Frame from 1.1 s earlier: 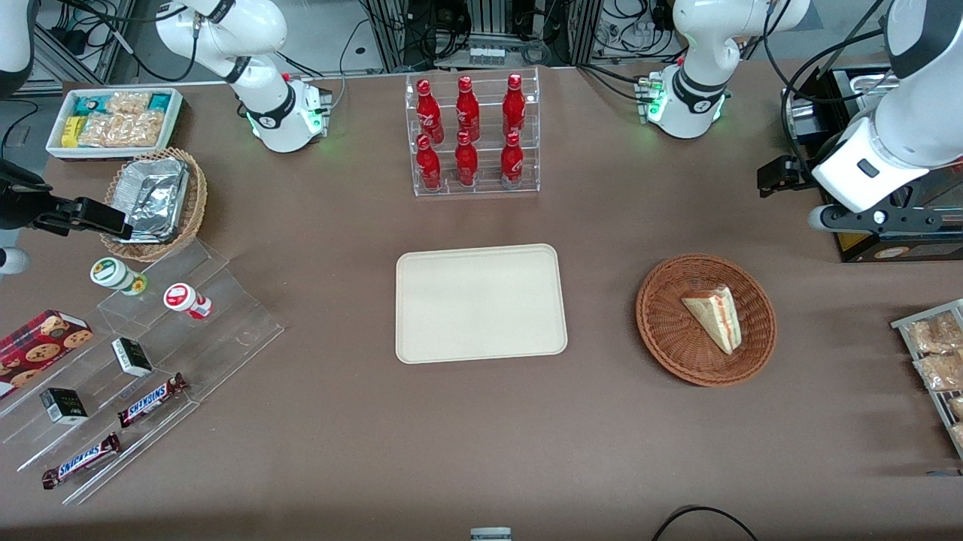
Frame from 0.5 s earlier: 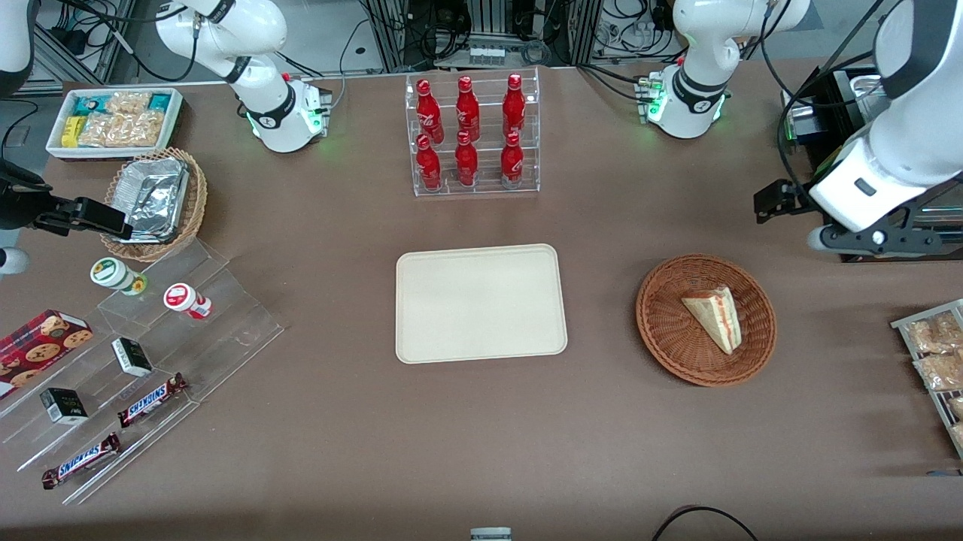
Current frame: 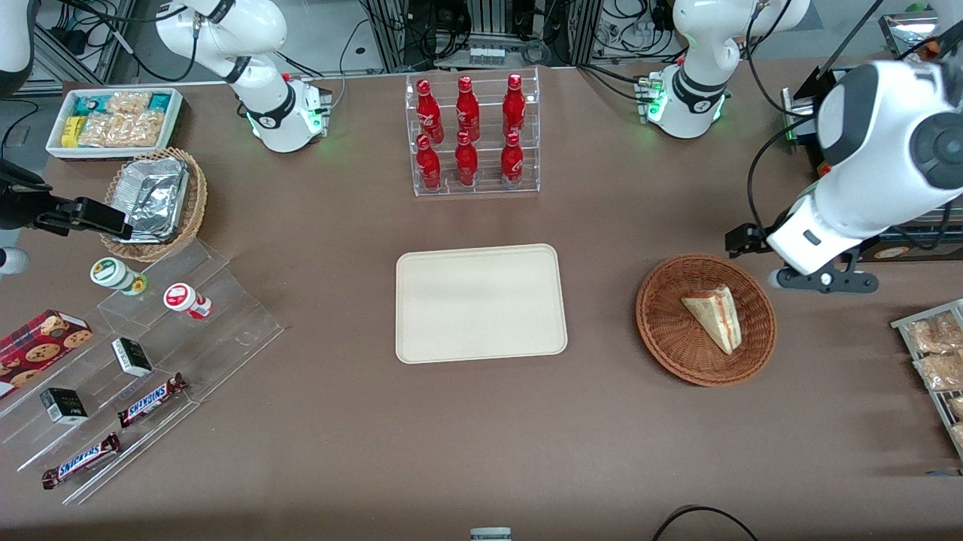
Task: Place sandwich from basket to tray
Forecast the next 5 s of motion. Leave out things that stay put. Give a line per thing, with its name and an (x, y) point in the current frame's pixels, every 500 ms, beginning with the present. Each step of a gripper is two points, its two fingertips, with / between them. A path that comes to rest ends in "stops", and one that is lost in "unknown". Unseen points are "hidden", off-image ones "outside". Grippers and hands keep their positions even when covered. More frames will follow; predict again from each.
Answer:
triangular sandwich: (715, 317) (715, 317) (715, 317) (715, 317) (715, 317) (715, 317) (715, 317) (715, 317) (704, 313) (671, 307) (607, 307)
gripper: (733, 254)/(787, 257) (721, 281)/(769, 282) (721, 288)/(767, 287) (719, 298)/(759, 284) (715, 305)/(749, 283) (708, 310)/(741, 289) (702, 313)/(734, 291) (707, 310)/(721, 300) (711, 300)/(718, 296) (669, 289)/(675, 287) (610, 285)/(616, 285)

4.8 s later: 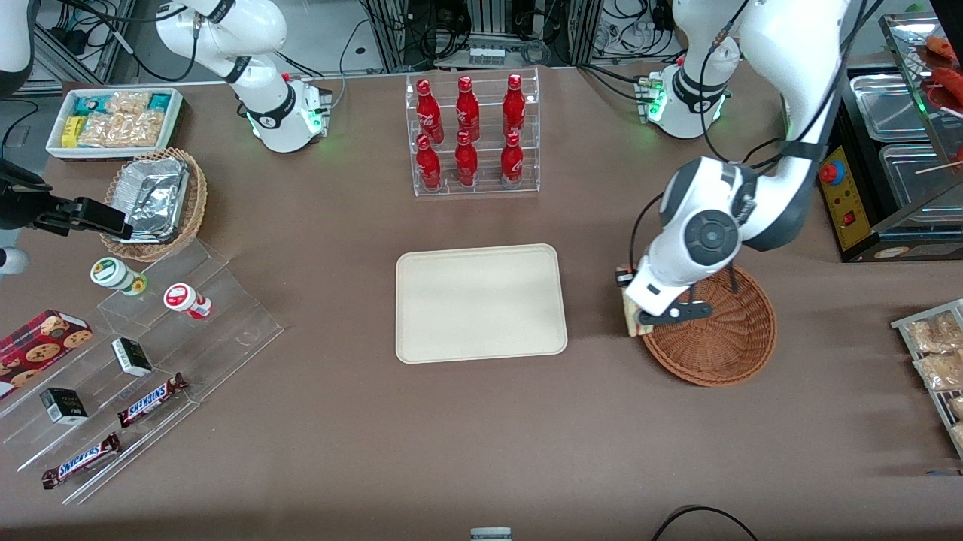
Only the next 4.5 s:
triangular sandwich: (636, 307) (569, 308) (519, 306) (490, 305) stops
gripper: (635, 284)/(641, 283) (568, 285)/(574, 284) (512, 283)/(519, 282) (485, 285)/(491, 284) (480, 286)/(486, 285) (470, 288)/(492, 283) (460, 283)/(501, 273) (505, 280)/(552, 273) (586, 288)/(636, 285) (677, 267)/(730, 269)

